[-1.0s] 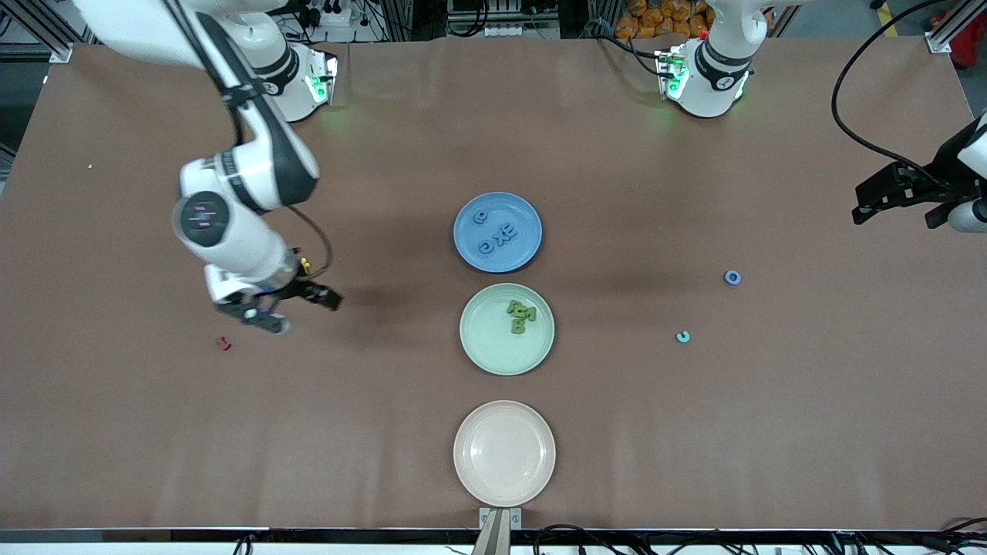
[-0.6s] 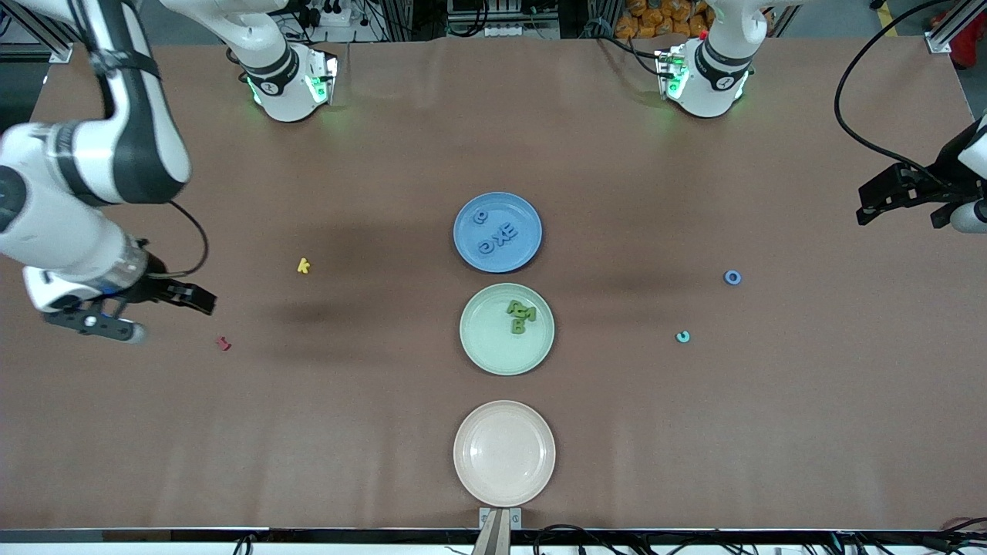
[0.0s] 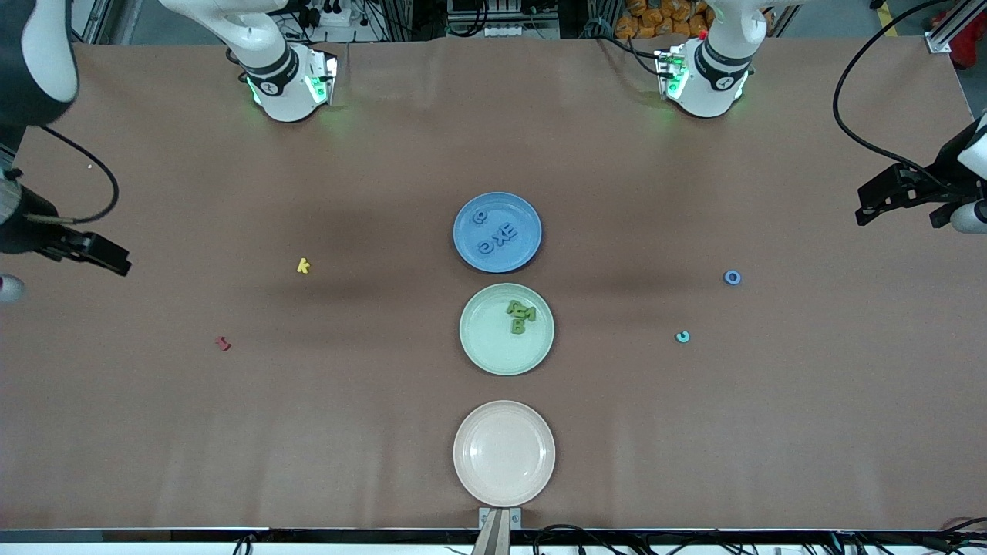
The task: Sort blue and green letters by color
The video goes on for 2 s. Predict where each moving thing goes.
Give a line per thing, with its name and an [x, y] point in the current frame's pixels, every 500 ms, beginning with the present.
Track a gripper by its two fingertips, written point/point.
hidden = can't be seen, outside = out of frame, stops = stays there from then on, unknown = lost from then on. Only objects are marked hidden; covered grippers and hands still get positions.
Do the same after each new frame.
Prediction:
robot's right gripper: [67, 258]/[126, 272] [21, 207]/[85, 223] [27, 199]/[88, 215] stops

